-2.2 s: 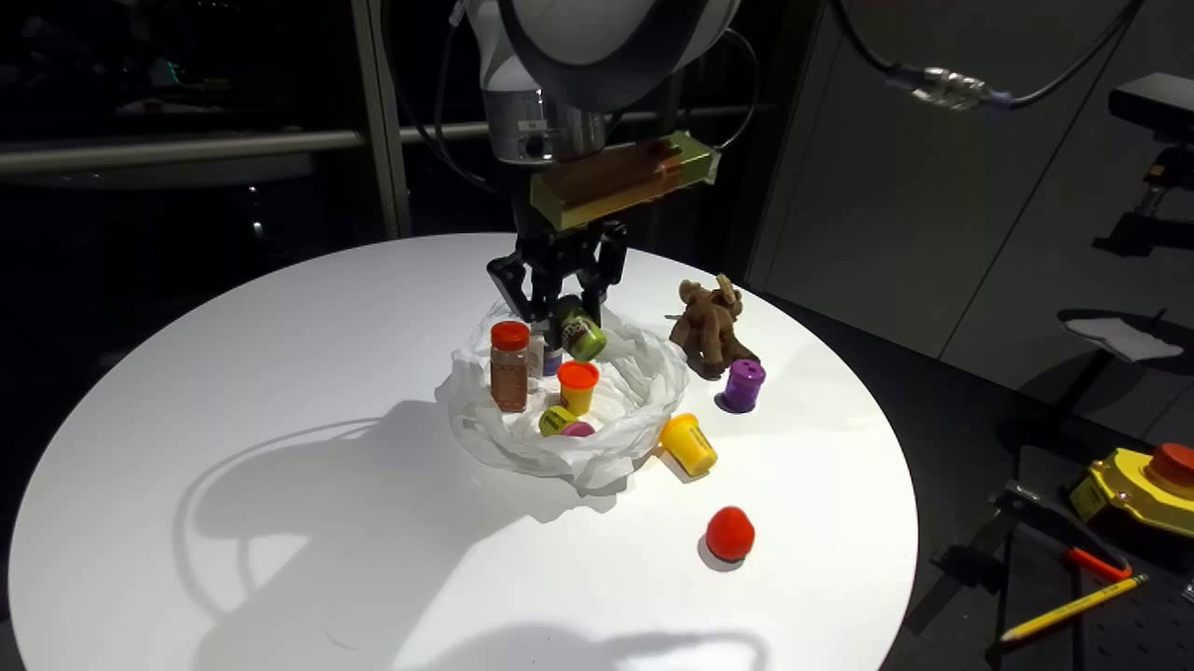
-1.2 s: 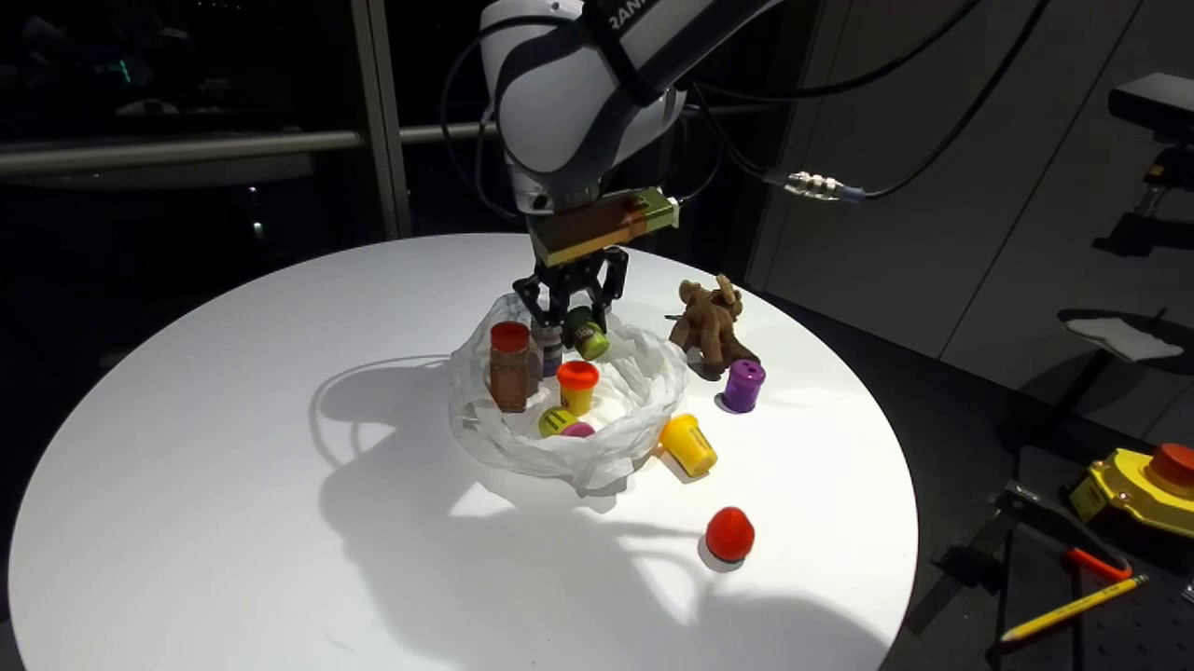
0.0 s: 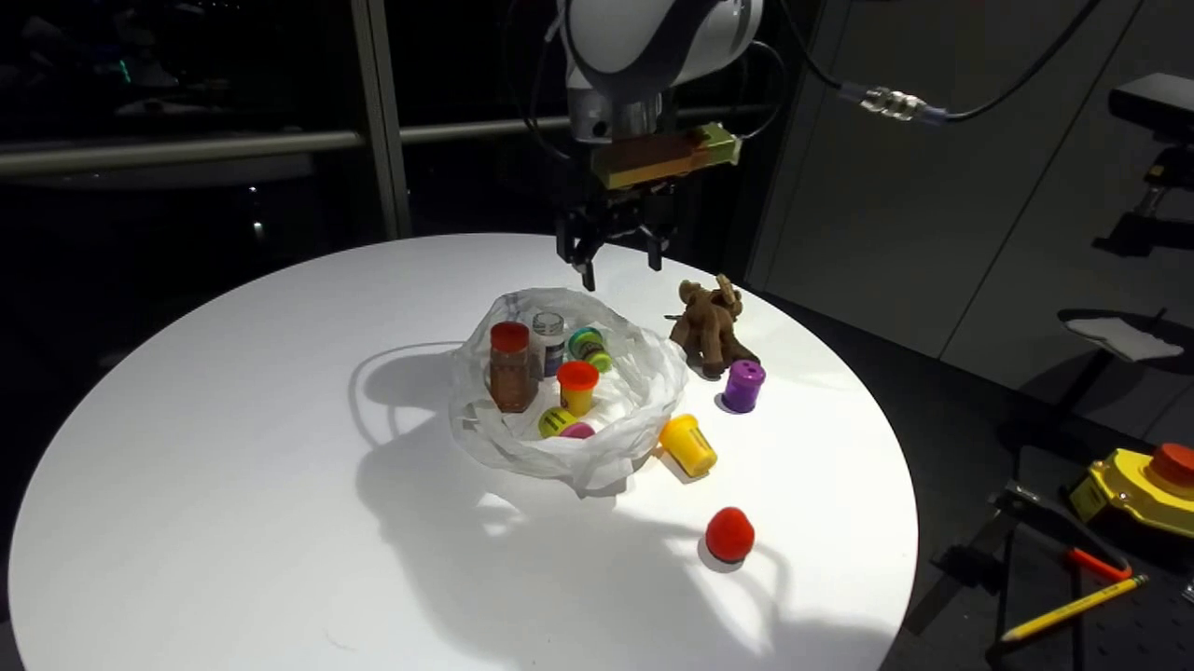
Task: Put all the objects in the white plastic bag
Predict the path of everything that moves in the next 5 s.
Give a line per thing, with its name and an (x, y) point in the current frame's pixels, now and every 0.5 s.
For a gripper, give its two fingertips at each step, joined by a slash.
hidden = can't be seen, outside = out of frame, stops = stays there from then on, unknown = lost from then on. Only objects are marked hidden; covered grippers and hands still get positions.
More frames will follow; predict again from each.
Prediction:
yellow play-doh tub: (687, 444) (687, 444) (687, 444) (687, 444) (687, 444) (687, 444) (689, 445) (698, 440) (726, 420) (683, 400) (640, 380)
gripper: (653, 269)/(593, 288) (717, 291)/(664, 316) (794, 399)/(752, 443) (784, 451)/(740, 506) (746, 444)/(693, 492) (716, 423)/(660, 462) (711, 429)/(659, 466) (705, 434)/(679, 451) (747, 412)/(720, 429) (705, 336)/(675, 350) (654, 368)/(622, 381)

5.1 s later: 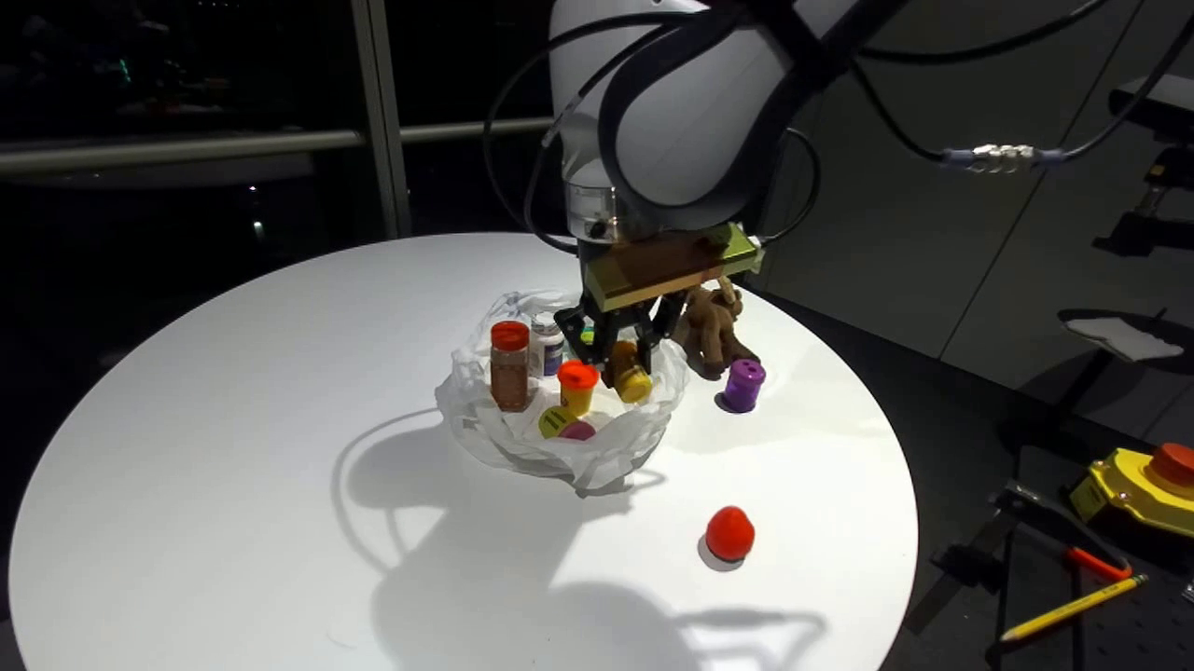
red toy strawberry: (729, 533) (729, 533) (729, 533) (729, 533) (729, 533) (729, 533) (729, 533) (729, 533) (729, 526) (727, 514) (726, 503)
gripper: (643, 371)/(610, 382) (631, 356)/(601, 366) (644, 333)/(587, 350) (682, 289)/(615, 309) (781, 323)/(718, 359) (800, 452)/(745, 507) (786, 506)/(738, 572) (757, 513)/(712, 579) (754, 507)/(710, 567) (734, 516)/(709, 548) (734, 497)/(709, 526)

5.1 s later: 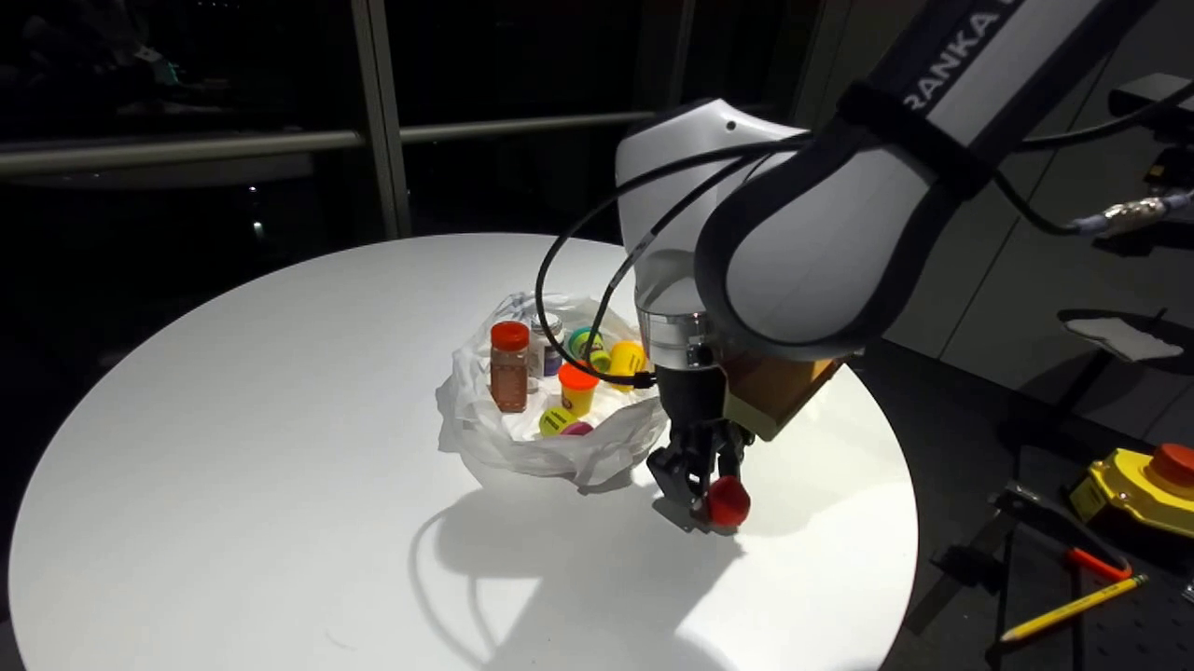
red toy strawberry: (726, 501) (632, 361) (575, 330) (578, 343) (581, 356) stops
gripper: (730, 489)/(704, 518) (635, 347)/(601, 365) (586, 322)/(549, 336) (592, 306)/(557, 317) (597, 341)/(563, 353) (598, 352)/(562, 365) (612, 320)/(546, 339) (695, 287)/(637, 306) (768, 329)/(718, 355) (781, 339)/(729, 357) (773, 354)/(717, 371)

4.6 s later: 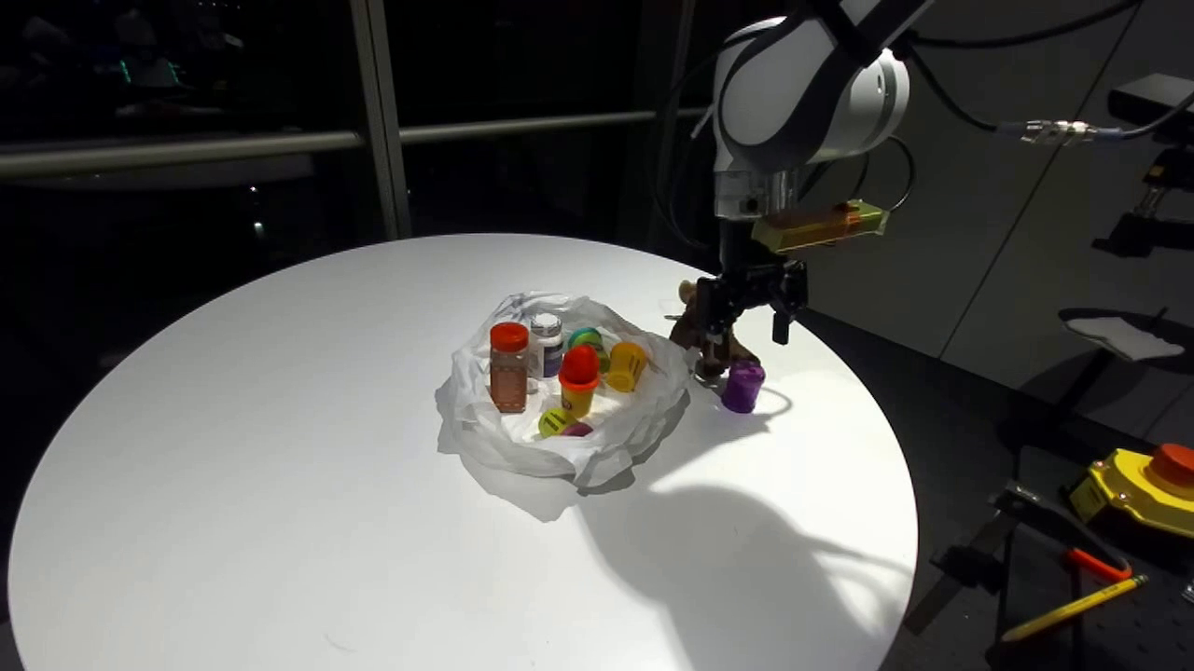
purple plastic toy: (743, 386) (743, 386) (743, 386) (741, 387) (735, 376) (685, 341) (646, 324) (633, 360) (628, 378) (610, 391) (590, 394)
gripper: (780, 343)/(727, 360) (773, 356)/(716, 373) (780, 366)/(722, 386) (762, 373)/(726, 384) (770, 353)/(736, 361) (721, 247)/(683, 248) (665, 325)/(625, 333) (652, 351)/(614, 361) (654, 364)/(618, 374) (634, 382)/(596, 392) (609, 379)/(570, 387)

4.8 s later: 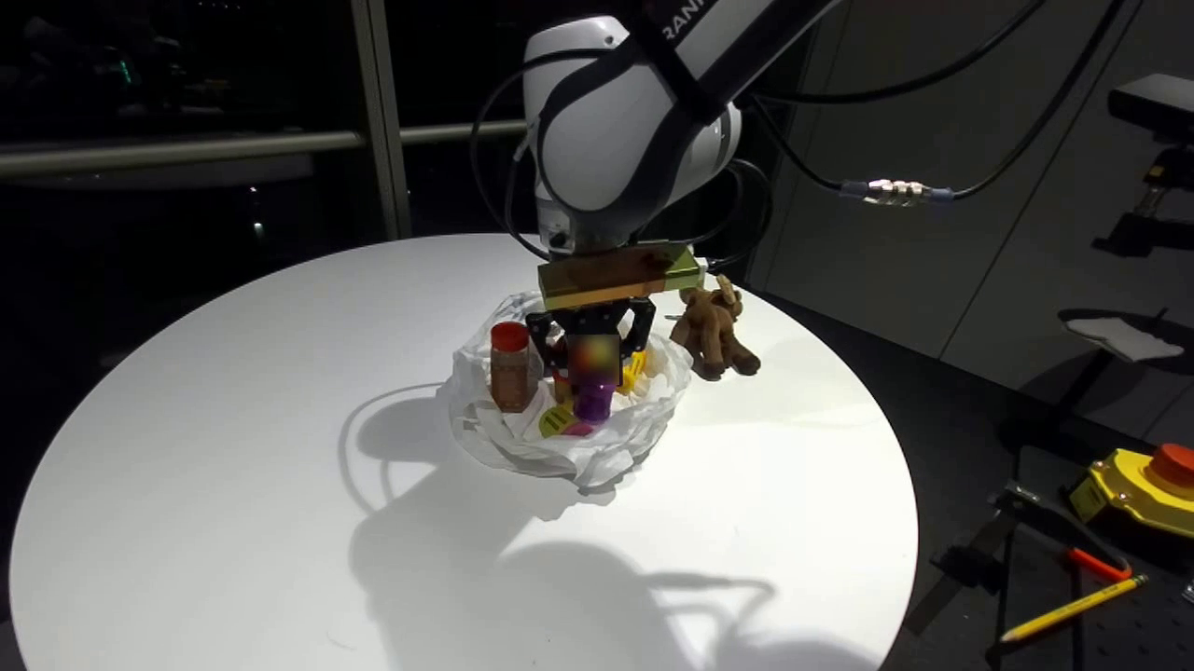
brown plush animal: (713, 328) (713, 328) (713, 328) (713, 328) (713, 328) (713, 329) (710, 328) (705, 316) (704, 262) (678, 228) (630, 264)
gripper: (617, 381)/(578, 389) (602, 377)/(565, 385) (614, 346)/(553, 357) (679, 280)/(613, 298) (718, 308)/(657, 326) (730, 300)/(670, 311) (725, 323)/(672, 330) (712, 317)/(692, 318) (711, 242)/(702, 243) (687, 182)/(675, 184) (629, 241)/(615, 246)

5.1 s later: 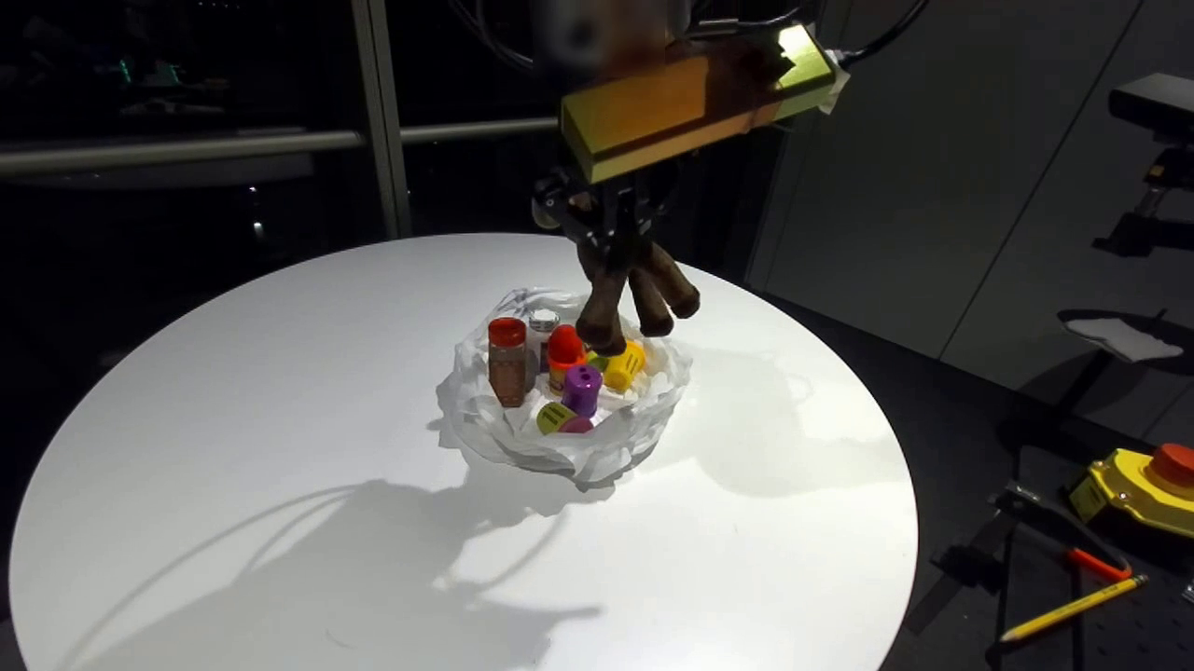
brown plush animal: (627, 274) (625, 300) (615, 338) (603, 378) (597, 412) (597, 412) (598, 412) (597, 408) (590, 397) (583, 387) (579, 382)
gripper: (627, 250)/(613, 256) (632, 277)/(619, 284) (626, 321)/(615, 328) (614, 352)/(596, 365) (603, 330)/(547, 371) (621, 325)/(552, 370) (653, 360)/(582, 404) (632, 377)/(571, 391) (602, 376)/(583, 378) (587, 356)/(578, 356) (586, 355)/(577, 357)

